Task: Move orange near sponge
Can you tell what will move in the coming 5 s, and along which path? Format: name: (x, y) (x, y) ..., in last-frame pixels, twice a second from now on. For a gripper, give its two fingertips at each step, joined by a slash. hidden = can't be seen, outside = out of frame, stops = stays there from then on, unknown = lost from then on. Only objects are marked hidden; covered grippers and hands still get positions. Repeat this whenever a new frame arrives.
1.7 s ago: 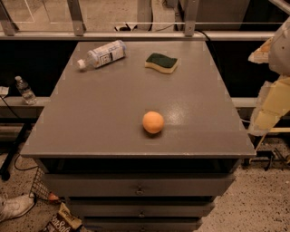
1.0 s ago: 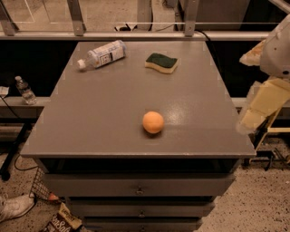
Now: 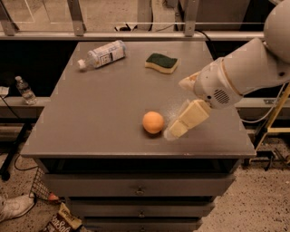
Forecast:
orange: (153, 122) (153, 122) (153, 122) (153, 122) (153, 123) (152, 123) (152, 123) (156, 119) (171, 108) (180, 100) (180, 99)
robot gripper: (168, 136)/(180, 84) (157, 141)/(170, 89) (151, 146)/(165, 93) (151, 148)/(164, 96) (151, 145)/(162, 101) (152, 140)/(159, 107) (152, 134)/(156, 113) (156, 130)/(160, 109) (170, 119)/(175, 98) (180, 111)/(185, 91) (179, 110)/(184, 90)

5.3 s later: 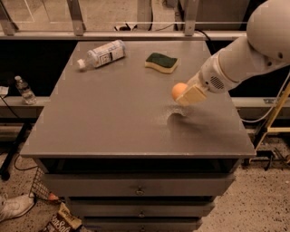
orange: (182, 92) (180, 81) (177, 72) (176, 69) (175, 68) (173, 70) (172, 72) (167, 70) stops
robot gripper: (180, 102)/(186, 84) (179, 90)/(185, 74) (175, 80)/(181, 66) (175, 76)/(181, 63) (173, 76)/(179, 63) (171, 77)/(177, 64) (170, 79)/(176, 66) (164, 77)/(171, 65) (164, 78)/(170, 66) (163, 78)/(170, 65) (162, 80)/(172, 63)

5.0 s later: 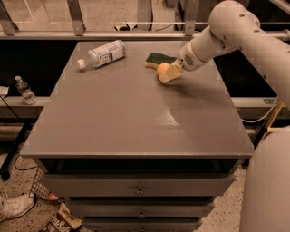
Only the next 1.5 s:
robot gripper: (162, 80)/(172, 63) (166, 82)/(182, 61) (169, 84)/(192, 59) (171, 85)/(199, 57)

